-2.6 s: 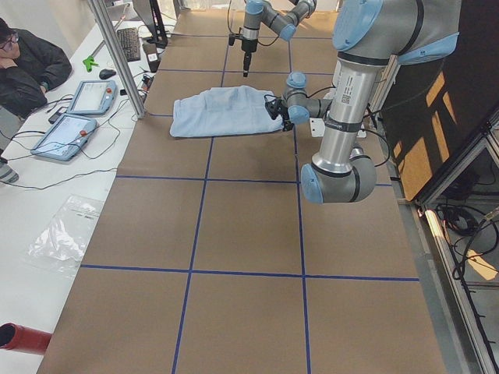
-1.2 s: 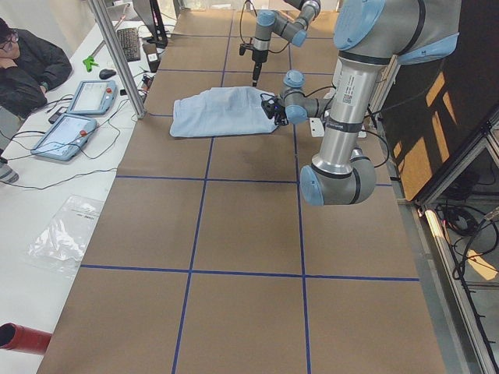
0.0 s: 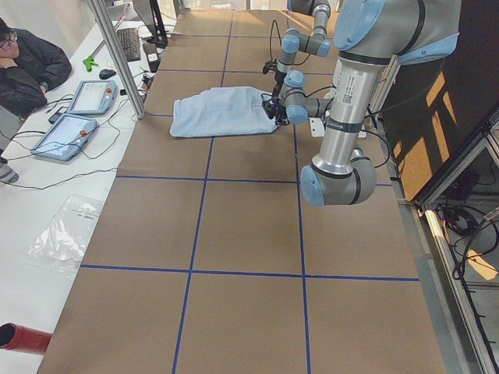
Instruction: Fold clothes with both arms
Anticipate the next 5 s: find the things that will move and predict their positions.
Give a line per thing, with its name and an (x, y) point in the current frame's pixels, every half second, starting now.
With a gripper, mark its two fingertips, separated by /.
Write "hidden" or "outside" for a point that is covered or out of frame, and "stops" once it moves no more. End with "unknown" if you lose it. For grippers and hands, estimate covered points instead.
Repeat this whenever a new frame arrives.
light blue shirt: (226, 113) (226, 113) (226, 113) (226, 113) (226, 113) (226, 113) (226, 113) (226, 113) (226, 113) (237, 113) (251, 114)
robot's left gripper: (276, 124)/(276, 124) (276, 125)/(276, 125) (276, 126)/(276, 126) (276, 126)/(276, 126) (276, 126)/(276, 126) (276, 127)/(276, 126) (275, 127)/(275, 126) (275, 126)/(275, 126) (277, 123)/(277, 123) (292, 114)/(292, 114) (307, 109)/(307, 109)
robot's right gripper: (274, 103)/(280, 95) (275, 104)/(280, 95) (275, 105)/(280, 97) (275, 106)/(281, 97) (276, 106)/(280, 98) (276, 106)/(280, 99) (277, 105)/(279, 101) (277, 103)/(277, 103) (276, 100)/(276, 100) (282, 92)/(282, 92) (299, 81)/(299, 81)

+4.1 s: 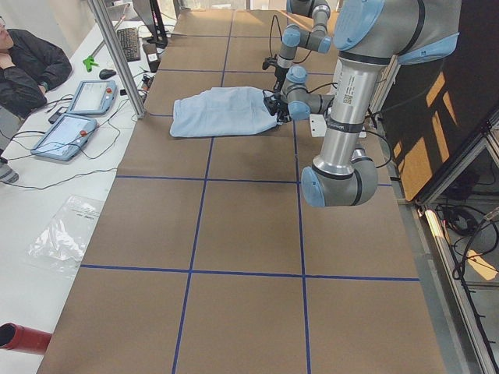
light blue shirt: (226, 113) (240, 113) (253, 114) (257, 115) (251, 116) (245, 118) (242, 118) (241, 117) stops
robot's left gripper: (278, 121)/(278, 121) (296, 113)/(296, 112) (308, 108)/(308, 108) (305, 102)/(305, 102) (282, 97)/(282, 97) (252, 104)/(252, 104) (233, 112)/(233, 112) (226, 115)/(226, 115) (222, 117)/(222, 117) (219, 123)/(213, 108) (219, 125)/(212, 107)
robot's right gripper: (276, 99)/(276, 99) (284, 90)/(284, 90) (301, 80)/(301, 80) (298, 78)/(298, 78) (275, 74)/(275, 74) (247, 77)/(247, 77) (226, 90)/(226, 90) (221, 94)/(221, 94) (219, 96)/(220, 95) (214, 94)/(218, 89) (224, 104)/(229, 95)

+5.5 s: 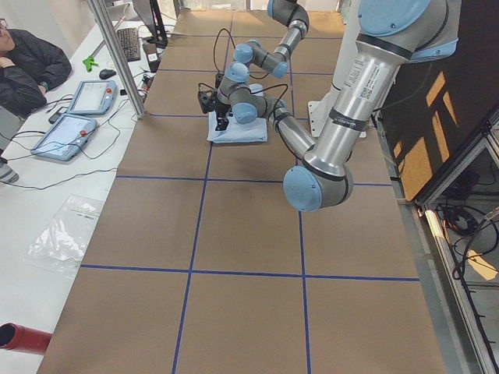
robot's left gripper: (217, 130)/(211, 113) (217, 133)/(212, 116) (216, 134)/(211, 116) (218, 132)/(212, 114) (224, 145)/(221, 126) (216, 180)/(220, 160) (211, 229)/(223, 206) (219, 258)/(229, 232) (218, 275)/(225, 248) (223, 263)/(228, 236) (229, 268)/(232, 240)
robot's right gripper: (231, 116)/(232, 106) (224, 125)/(225, 114) (204, 120)/(205, 109) (196, 106)/(197, 96) (203, 71)/(202, 60) (215, 35)/(213, 26) (230, 15)/(227, 6) (240, 13)/(238, 7) (243, 10)/(242, 3) (247, 10)/(246, 4) (253, 9)/(253, 3)

